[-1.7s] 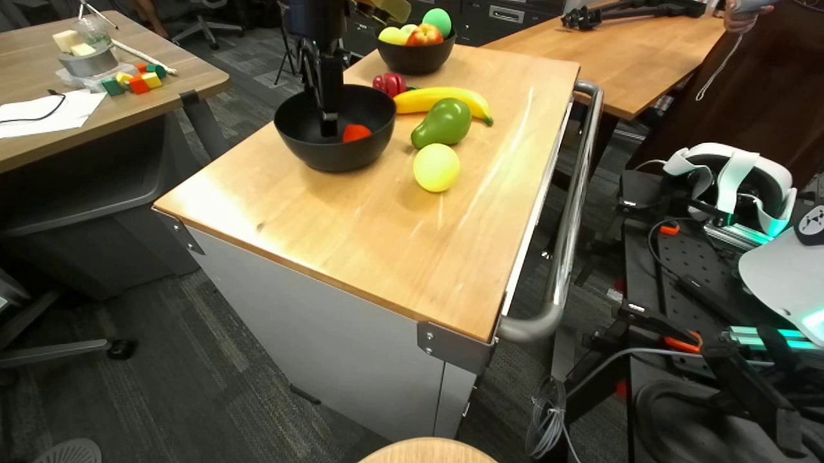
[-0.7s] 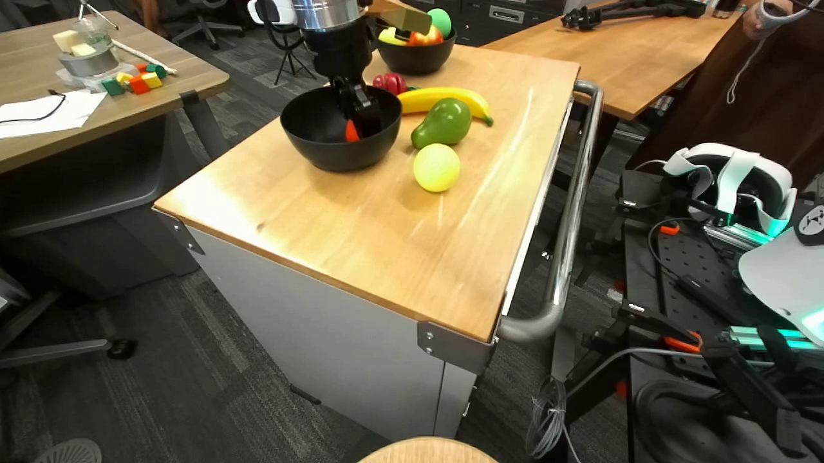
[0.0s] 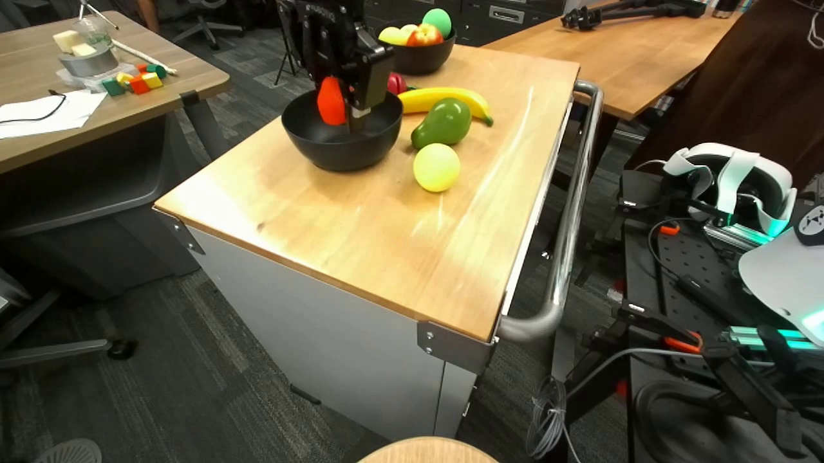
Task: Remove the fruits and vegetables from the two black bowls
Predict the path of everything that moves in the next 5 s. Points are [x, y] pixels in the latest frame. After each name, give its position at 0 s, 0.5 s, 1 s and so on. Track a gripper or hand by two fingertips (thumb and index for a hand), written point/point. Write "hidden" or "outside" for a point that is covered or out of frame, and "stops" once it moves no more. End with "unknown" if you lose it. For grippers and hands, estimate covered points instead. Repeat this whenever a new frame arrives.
red strawberry: [335, 100] [376, 153] [421, 198] stops
gripper: [331, 113]/[355, 131] [380, 182]/[412, 196] [401, 189]/[447, 205] [371, 23]/[447, 62] outside outside outside outside outside outside outside

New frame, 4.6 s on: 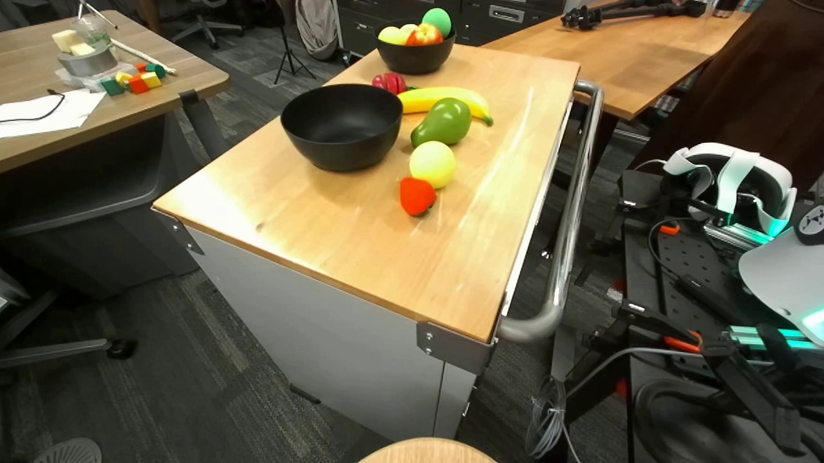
pale green vegetable: [409, 37] [409, 37] [409, 37] [406, 37] [401, 39] [396, 42] stops
bright green lime: [436, 24] [436, 24] [436, 24] [434, 26] [427, 27] [417, 28] [409, 30] [408, 32] stops
human hand: outside outside [704, 18]/[685, 33] [701, 24]/[682, 41] [699, 31]/[680, 47] [698, 37]/[679, 54] [697, 42]/[679, 59] [703, 41]/[685, 57] [713, 22]/[695, 39] outside [720, 3]/[703, 15]
gripper: outside outside outside/[436, 1] [444, 14]/[425, 23] [440, 17]/[421, 26] [430, 11]/[412, 21] [423, 24]/[415, 29] [423, 31]/[416, 35] [421, 39]/[421, 39] [422, 23]/[419, 26] outside/[392, 5]

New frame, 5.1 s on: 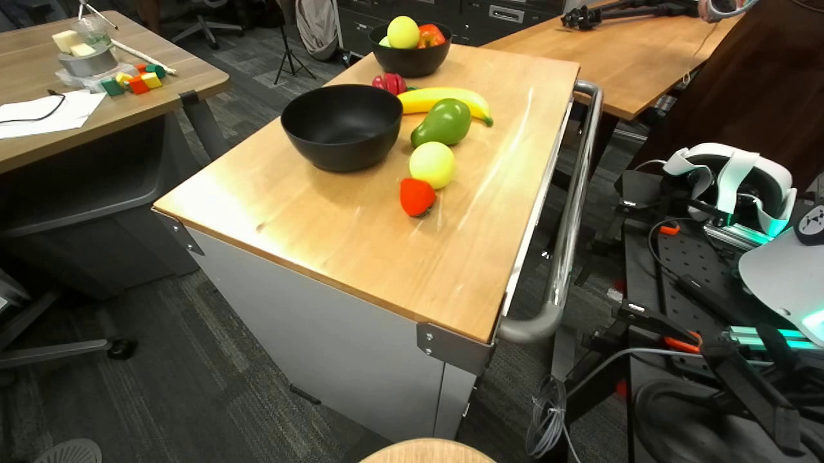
yellow lemon: [403, 32] [403, 32] [407, 34] [414, 34] [465, 16] [484, 22] [476, 68] [468, 69] [461, 70] stops
human hand: [720, 3]/[703, 15] [725, 11]/[705, 27] [721, 22]/[702, 39] outside outside [780, 3]/[760, 8] [781, 1]/[764, 5] outside outside [708, 33]/[690, 53] [715, 39]/[696, 58]
gripper: outside/[388, 5] [406, 20]/[391, 25] [417, 32]/[407, 39] [419, 33]/[414, 38] outside [487, 17]/[492, 25] [480, 61]/[483, 69] [481, 15]/[488, 35] outside outside outside/[433, 9]

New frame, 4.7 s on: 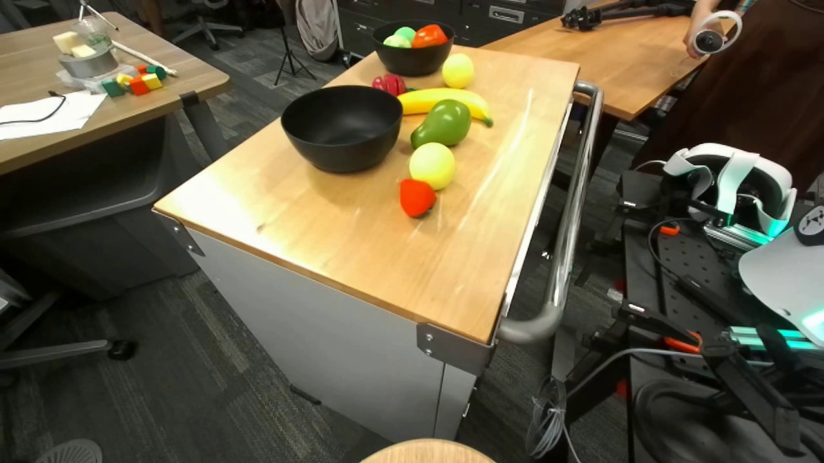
red tomato: [430, 39] [430, 38] [430, 38] [431, 25] [431, 4] [494, 2] [507, 26] [507, 55] [507, 65] stops
human hand: [708, 33]/[690, 53] [720, 44]/[702, 62] [733, 54]/[714, 72] outside outside outside outside outside outside outside [677, 27]/[664, 45]
gripper: outside [438, 8]/[429, 28] [439, 35]/[430, 56] [437, 35]/[428, 55] outside/[434, 13] outside/[503, 2] [521, 32]/[532, 51] [512, 49]/[525, 69] outside outside outside

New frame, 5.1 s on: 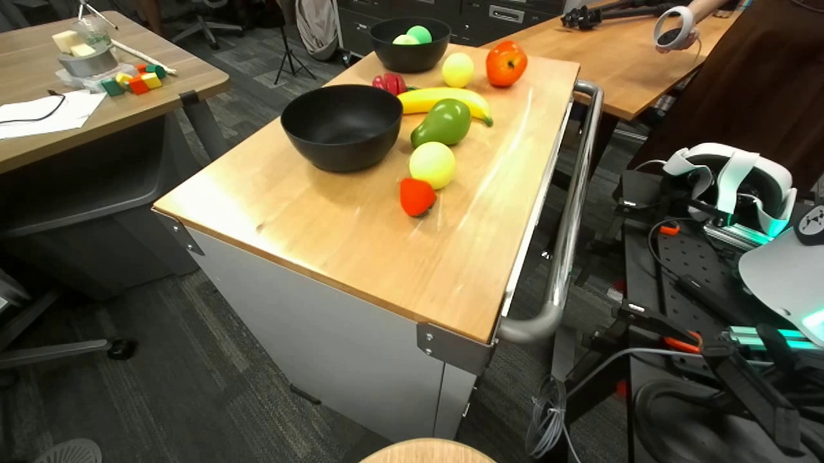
human hand: [677, 27]/[664, 45] [682, 43]/[669, 61] [691, 55]/[677, 72] [702, 64]/[687, 80] [704, 56]/[689, 72] [699, 33]/[683, 50] [706, 21]/[689, 39] [724, 25]/[707, 44] [729, 31]/[712, 50] [723, 37]/[708, 55] [718, 43]/[703, 60]
gripper: outside [404, 10]/[392, 15] [406, 21]/[388, 30] [404, 35]/[390, 45] [407, 48]/[394, 61] [412, 40]/[394, 60] [405, 10]/[385, 29] [412, 6]/[395, 20] [416, 31]/[403, 41] [420, 37]/[398, 47] [423, 39]/[401, 48]

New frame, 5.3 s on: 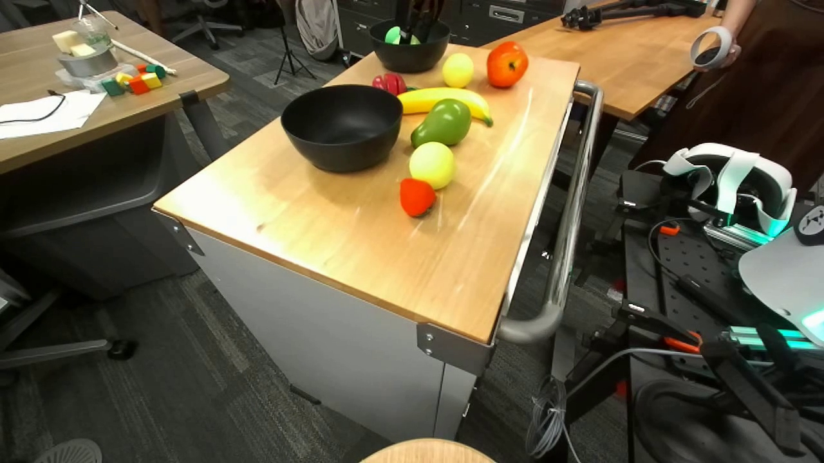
pale green vegetable: [407, 45] [404, 35] hidden hidden hidden [469, 48] stops
human hand: [715, 48]/[700, 63] outside outside outside outside [762, 21]/[745, 37] [745, 13]/[727, 30] [727, 9]/[709, 25] [726, 17]/[708, 33] [724, 24]/[706, 41] [712, 36]/[695, 53]
gripper: [420, 45]/[404, 52] [413, 38]/[404, 42] outside outside [492, 7]/[489, 8] [474, 50]/[471, 53] [485, 19]/[472, 35] outside [421, 3]/[398, 8] [431, 15]/[407, 21] [428, 36]/[401, 41]

